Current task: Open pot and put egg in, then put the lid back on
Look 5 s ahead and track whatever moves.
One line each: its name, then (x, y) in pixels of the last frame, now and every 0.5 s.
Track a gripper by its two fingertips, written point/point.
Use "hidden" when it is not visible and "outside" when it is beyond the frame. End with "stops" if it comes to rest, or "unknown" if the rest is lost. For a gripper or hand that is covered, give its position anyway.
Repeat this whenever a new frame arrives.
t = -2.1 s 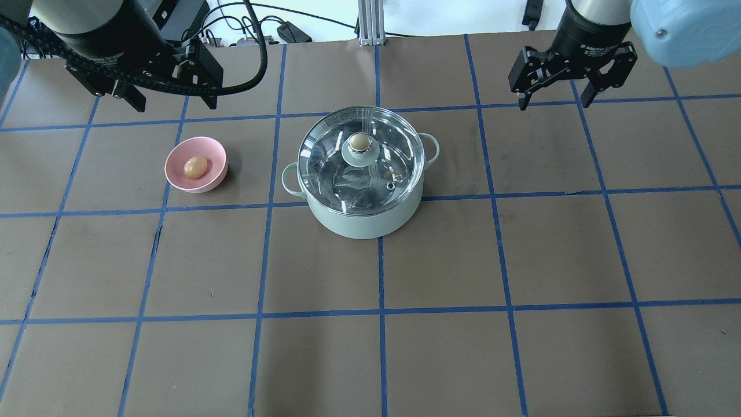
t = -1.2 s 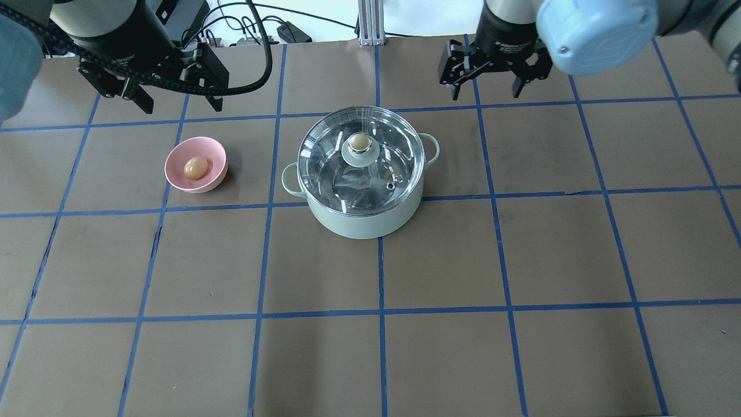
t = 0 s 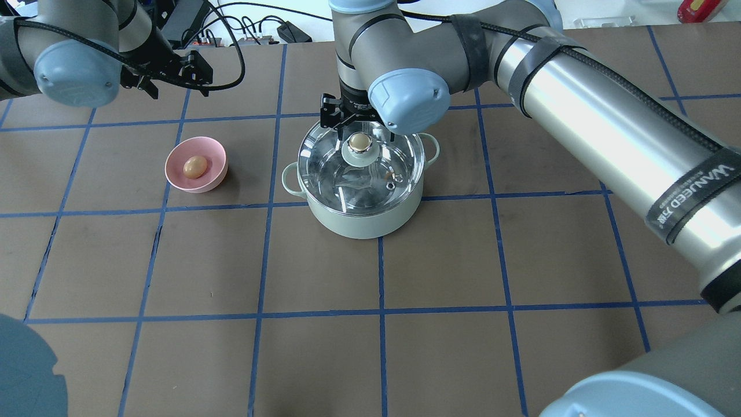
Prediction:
glass pot lid: (360, 160) (360, 160) (356, 162) (393, 138) (452, 114) (521, 101) (575, 96) (575, 101) (575, 105) stops
brown egg: (196, 167) (196, 167) (196, 167) (196, 167) (196, 167) (196, 168) (196, 170) (197, 173) (196, 169) (197, 154) (226, 138)
robot's left gripper: (164, 94)/(209, 93) (177, 104)/(217, 112) (165, 128)/(201, 137) (174, 150)/(208, 157) (181, 163)/(214, 169) (184, 168)/(217, 173) (187, 172)/(219, 177) (192, 177)/(210, 180) (190, 173)/(207, 175) (185, 148)/(204, 150) (250, 141)/(271, 143)
robot's right gripper: (339, 138)/(386, 141) (341, 147)/(375, 148) (338, 150)/(363, 151) (357, 126)/(384, 126) (451, 95)/(479, 95) (533, 84)/(562, 83) (556, 84)/(586, 82) (557, 89)/(586, 87) (556, 93)/(586, 91) stops

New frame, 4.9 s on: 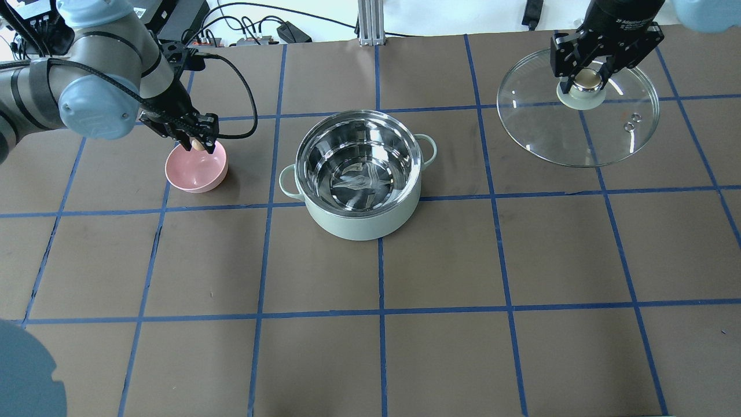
glass pot lid: (578, 108) (578, 108) (578, 110) (562, 114) (552, 118) (505, 119) (443, 130) (396, 147) (363, 161) stops
brown egg: (198, 142) (284, 141) (345, 154) (367, 175) (374, 183) (379, 184) (388, 189) (392, 188) stops
robot's left gripper: (225, 142)/(246, 145) (320, 151)/(343, 152) (351, 167)/(372, 169) (352, 173)/(375, 175) (318, 156)/(365, 160) (207, 122)/(263, 123) (150, 122)/(213, 126) (138, 121)/(201, 126) (157, 127)/(217, 130) stops
robot's right gripper: (559, 96)/(588, 93) (559, 96)/(588, 93) (559, 100)/(588, 97) (550, 105)/(577, 101) (539, 105)/(566, 101) (516, 106)/(542, 102) (430, 116)/(456, 110) (370, 134)/(395, 128) (348, 149)/(372, 142) (345, 150)/(369, 144) (342, 153)/(365, 146)

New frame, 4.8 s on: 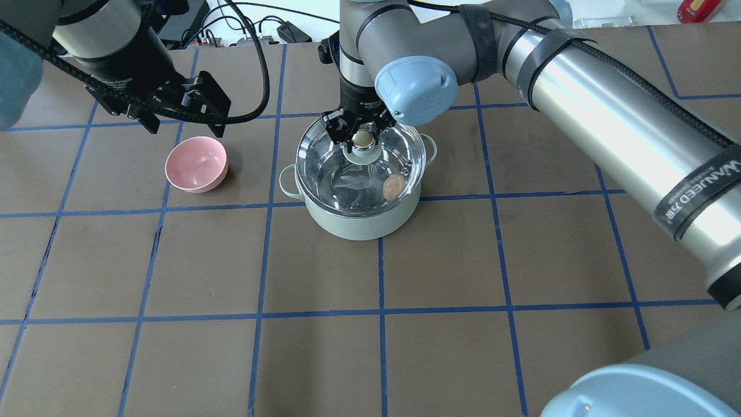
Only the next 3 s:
robot's right gripper: (345, 151)/(368, 145) (341, 154)/(364, 148) (341, 155)/(364, 149) (342, 152)/(364, 146) (340, 151)/(363, 144) (331, 151)/(371, 139) (352, 145)/(399, 131)

